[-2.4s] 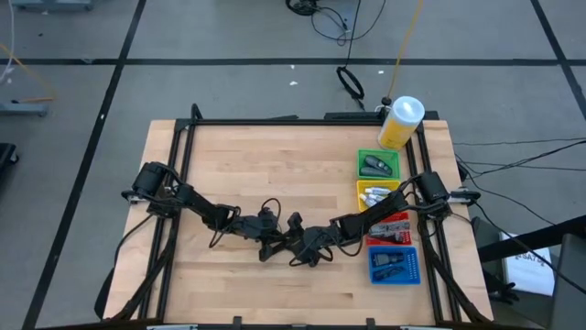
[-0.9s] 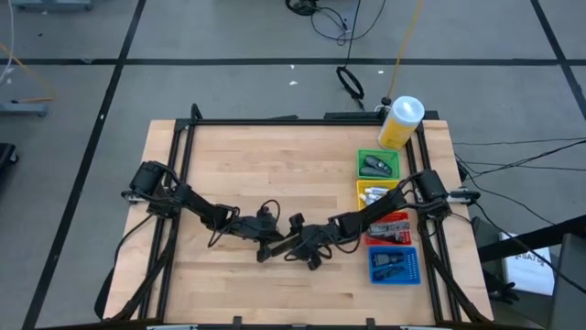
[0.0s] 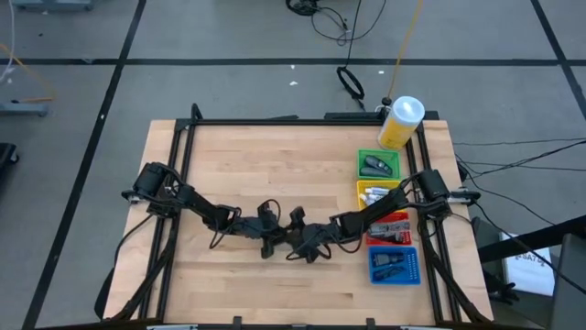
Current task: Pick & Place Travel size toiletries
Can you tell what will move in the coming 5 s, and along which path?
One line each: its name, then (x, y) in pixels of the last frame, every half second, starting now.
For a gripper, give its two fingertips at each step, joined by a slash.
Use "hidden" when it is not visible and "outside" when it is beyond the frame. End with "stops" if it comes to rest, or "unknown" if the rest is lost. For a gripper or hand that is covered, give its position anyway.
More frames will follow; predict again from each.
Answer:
robot's left gripper: (281, 233)/(281, 233) (281, 235)/(281, 235) (283, 239)/(283, 239) (285, 239)/(285, 239) (284, 240)/(284, 240) (284, 240)/(284, 240) (284, 239)/(284, 239) (282, 243)/(282, 244) (285, 238)/(285, 238) (305, 221)/(305, 221) (300, 207)/(300, 207)
robot's right gripper: (286, 236)/(282, 225) (287, 237)/(283, 226) (292, 253)/(287, 240) (290, 247)/(286, 235) (287, 240)/(284, 229) (286, 237)/(284, 225) (300, 260)/(295, 248) (295, 235)/(293, 223) (298, 232)/(296, 220) (316, 229)/(315, 217) (320, 224)/(319, 212)

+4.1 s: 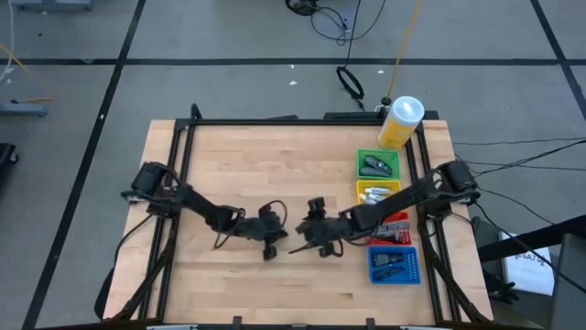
robot's left gripper: (288, 234)/(288, 234) (305, 219)/(305, 219) (300, 207)/(300, 207) (296, 203)/(296, 203) (297, 213)/(297, 213) (301, 219)/(301, 219) (299, 222)/(299, 222) (299, 225)/(299, 225) (299, 226)/(299, 226) (299, 226)/(299, 226) (295, 219)/(295, 219)
robot's right gripper: (304, 232)/(302, 219) (316, 229)/(315, 217) (324, 218)/(324, 208) (311, 220)/(311, 219) (301, 224)/(301, 221) (306, 232)/(303, 221) (303, 227)/(301, 217) (298, 222)/(297, 212) (301, 223)/(299, 214) (305, 218)/(304, 211) (319, 221)/(319, 220)

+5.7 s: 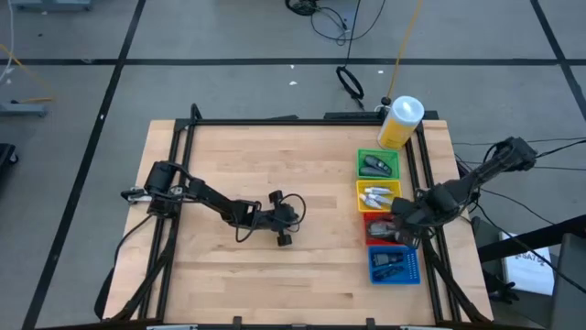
black comb: (388, 225) (376, 229) (380, 228) stops
robot's left gripper: (296, 215)/(296, 216) (296, 215)/(296, 216) (297, 215)/(297, 216) (295, 208)/(295, 208) (268, 188)/(268, 189) (245, 185)/(245, 185) (235, 187)/(235, 188) (235, 187)/(235, 188) (229, 194)/(229, 194) stops
robot's right gripper: (408, 224)/(408, 224) (387, 228)/(387, 227) (369, 232)/(371, 221) (356, 220)/(355, 218) (366, 208)/(366, 208) (366, 202)/(366, 202) stops

